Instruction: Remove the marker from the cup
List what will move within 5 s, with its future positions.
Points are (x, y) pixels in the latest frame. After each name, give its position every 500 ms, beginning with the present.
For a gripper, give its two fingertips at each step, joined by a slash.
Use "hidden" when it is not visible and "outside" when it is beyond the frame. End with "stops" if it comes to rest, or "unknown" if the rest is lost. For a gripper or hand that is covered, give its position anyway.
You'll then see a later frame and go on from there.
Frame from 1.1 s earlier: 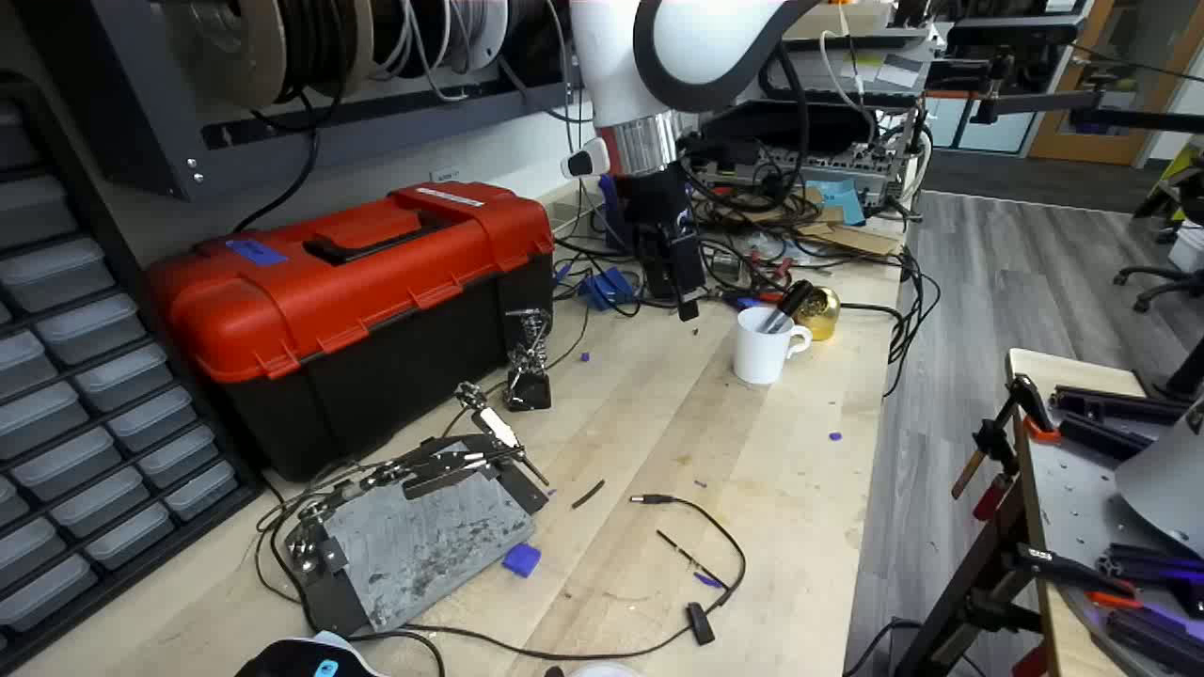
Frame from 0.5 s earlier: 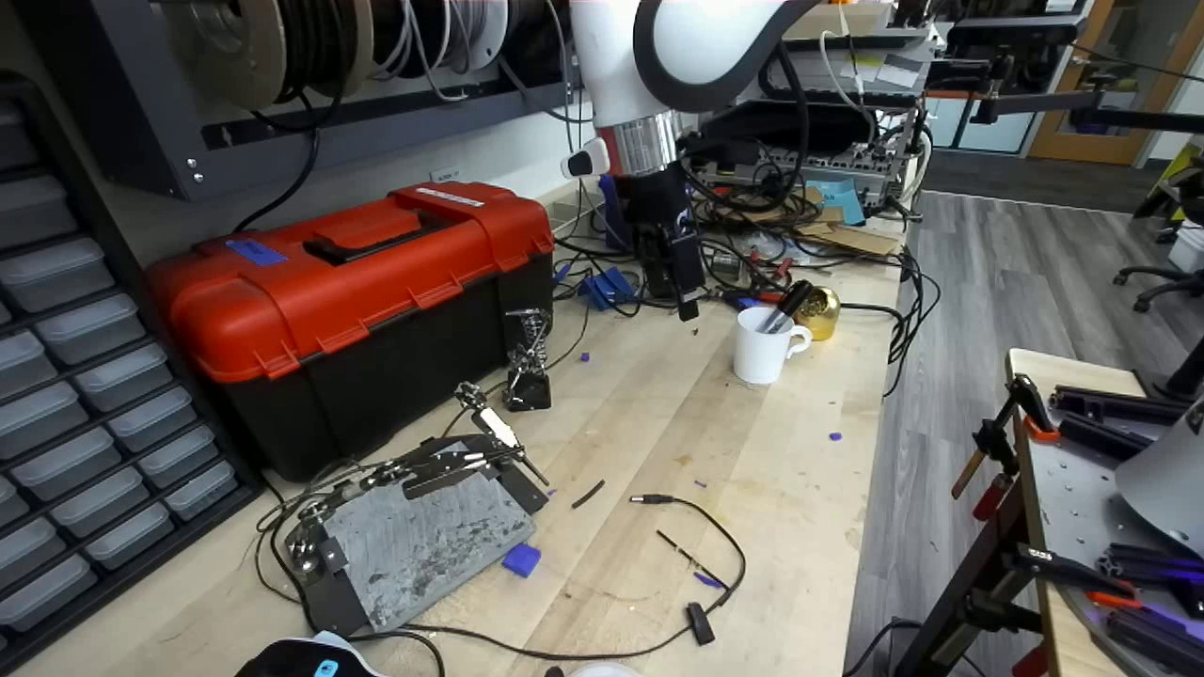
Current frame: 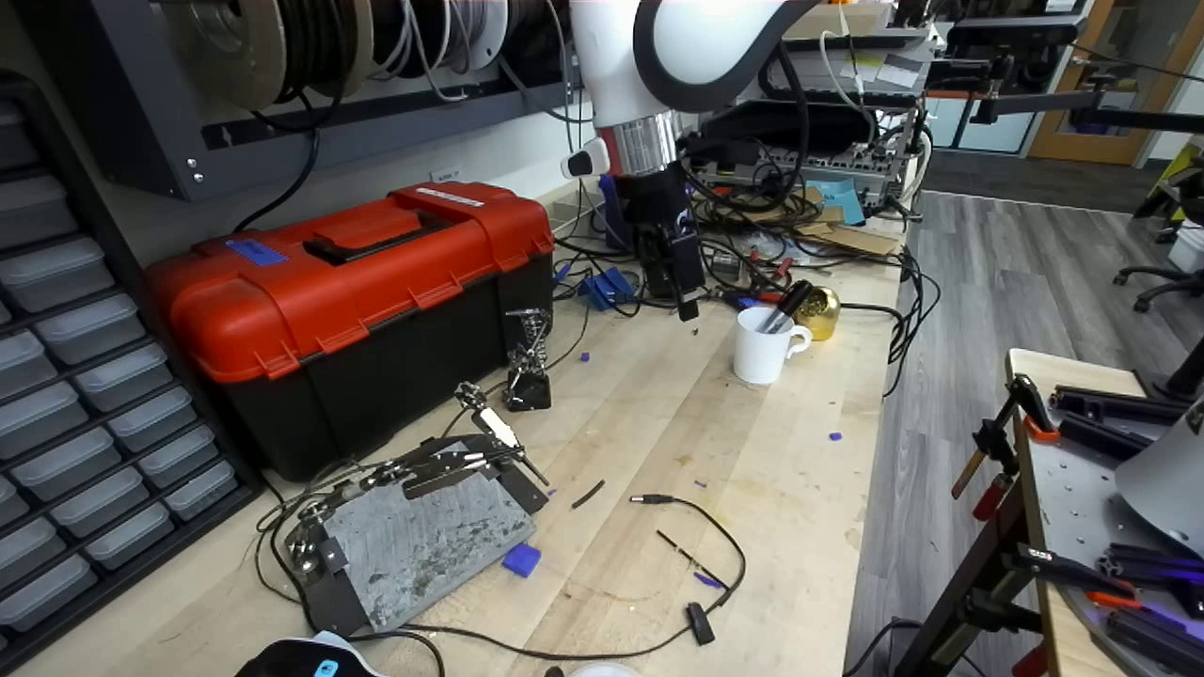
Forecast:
gripper: (659, 293)/(688, 316) (659, 293)/(688, 316) (659, 293)/(688, 317) (667, 298)/(690, 320) (680, 305)/(696, 329) (708, 276)/(724, 300) (745, 263)/(756, 285) (770, 270)/(775, 288) (786, 274)/(787, 290) (793, 282)/(793, 298) (797, 298)/(798, 315)

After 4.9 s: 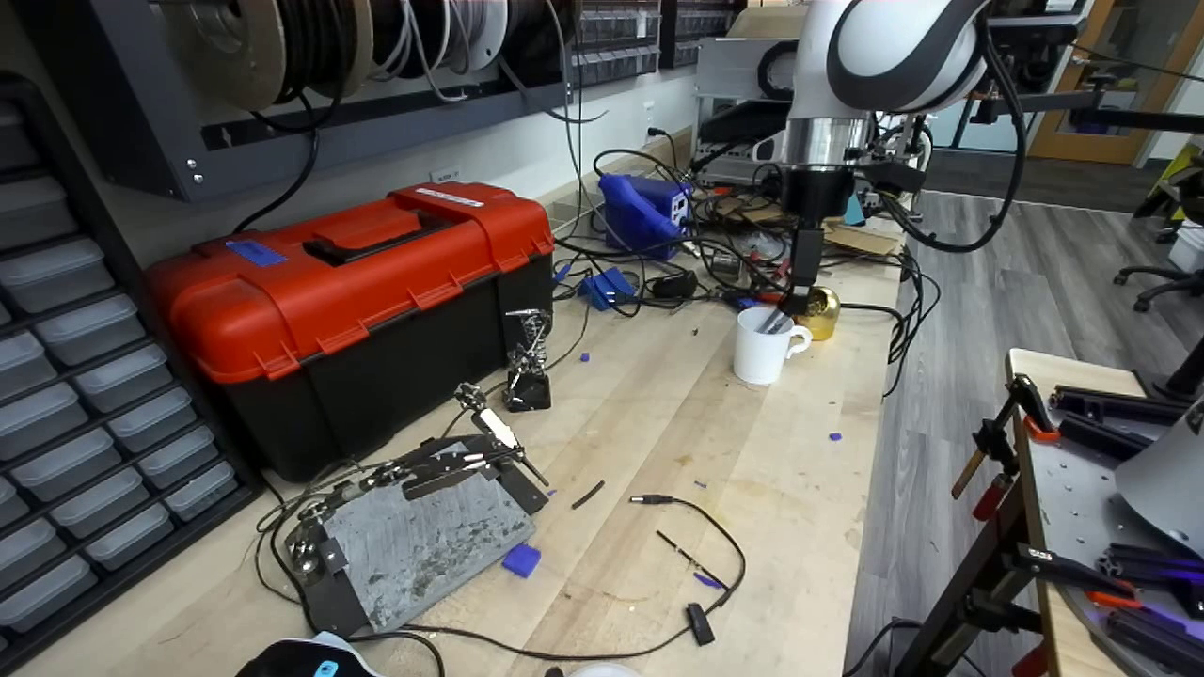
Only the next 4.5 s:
grey marker with black cap: (775, 320) (775, 321) (776, 323) (779, 321) (790, 295) (794, 257) (758, 247) (694, 301) (665, 370) (677, 414)
gripper: (797, 296)/(797, 313) (799, 314)/(799, 325) (800, 322)/(800, 325) (803, 320)/(803, 323) (821, 291)/(821, 294) (837, 244)/(837, 248) (798, 230)/(801, 236) (717, 288)/(718, 294) (685, 367)/(686, 374) (684, 382)/(685, 403)

